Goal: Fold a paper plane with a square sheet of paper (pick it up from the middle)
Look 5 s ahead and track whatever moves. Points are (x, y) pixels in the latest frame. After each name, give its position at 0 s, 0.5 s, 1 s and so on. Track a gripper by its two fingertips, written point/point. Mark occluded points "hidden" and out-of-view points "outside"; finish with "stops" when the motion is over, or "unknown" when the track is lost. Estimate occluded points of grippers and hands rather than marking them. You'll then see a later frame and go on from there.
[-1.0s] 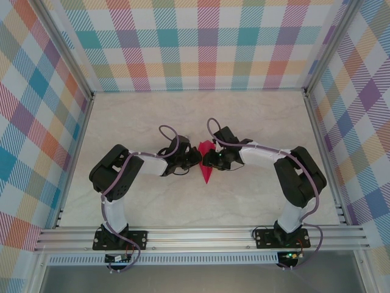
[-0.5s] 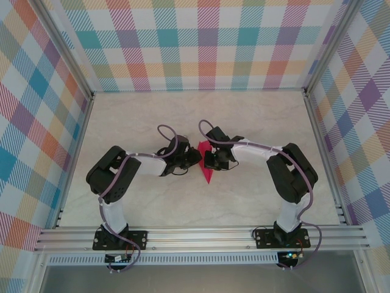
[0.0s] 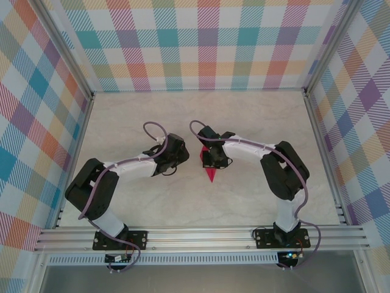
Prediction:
red paper plane: (210, 161) (209, 161) (208, 161) (208, 161) (208, 160) (206, 156) (203, 147) (199, 137) (197, 133) stops
robot's left gripper: (178, 156)/(184, 153) (173, 158)/(180, 155) (173, 158)/(180, 155) (172, 160)/(179, 156) (156, 159)/(171, 152) (133, 167)/(150, 156) (133, 167)/(151, 156) (134, 168)/(152, 157) (133, 167)/(152, 156) (122, 149)/(143, 140) (109, 156)/(130, 147)
robot's right gripper: (210, 166)/(211, 166) (208, 167)/(212, 167) (210, 167)/(212, 167) (208, 166)/(210, 166) (209, 166)/(209, 166) (207, 164)/(209, 164) (204, 154)/(204, 154) (199, 139)/(200, 139) (193, 138)/(202, 137) (229, 115)/(252, 118) (273, 139)/(295, 148)

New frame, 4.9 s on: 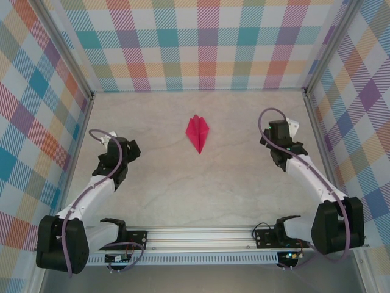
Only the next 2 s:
robot's left gripper: (110, 154)/(131, 144) (112, 152)/(134, 147) (120, 147)/(141, 145) (123, 147)/(142, 145) (124, 144)/(144, 143)
robot's right gripper: (269, 135)/(291, 144) (270, 146)/(292, 151) (262, 140)/(283, 142) (259, 142)/(279, 143) (259, 141)/(279, 142)

